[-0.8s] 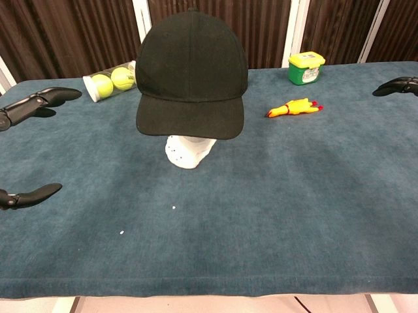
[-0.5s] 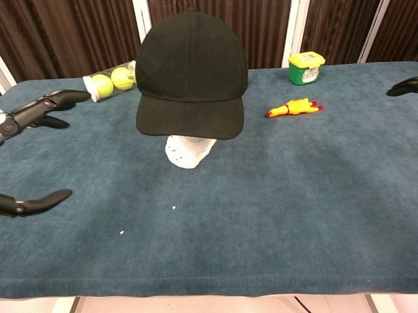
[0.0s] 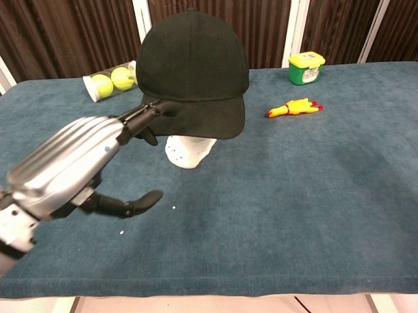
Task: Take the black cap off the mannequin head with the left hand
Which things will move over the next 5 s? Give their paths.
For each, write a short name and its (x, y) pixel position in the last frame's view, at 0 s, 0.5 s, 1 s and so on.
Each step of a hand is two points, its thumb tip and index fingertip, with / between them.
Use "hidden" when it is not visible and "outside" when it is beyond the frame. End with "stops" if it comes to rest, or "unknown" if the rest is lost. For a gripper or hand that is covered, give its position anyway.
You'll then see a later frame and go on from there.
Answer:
black baseball cap: (193, 76) (194, 78) (195, 76) (195, 77) (196, 78) (198, 70) (200, 48) (195, 21) (165, 7) (79, 49) (80, 128)
left robot hand: (163, 193)/(182, 106) (171, 156)/(190, 96) (185, 139)/(198, 97) (192, 149)/(209, 107) (202, 142)/(216, 113) (211, 126)/(215, 111) (214, 95)/(211, 87) outside outside (35, 71)/(38, 53) (29, 166)/(59, 120)

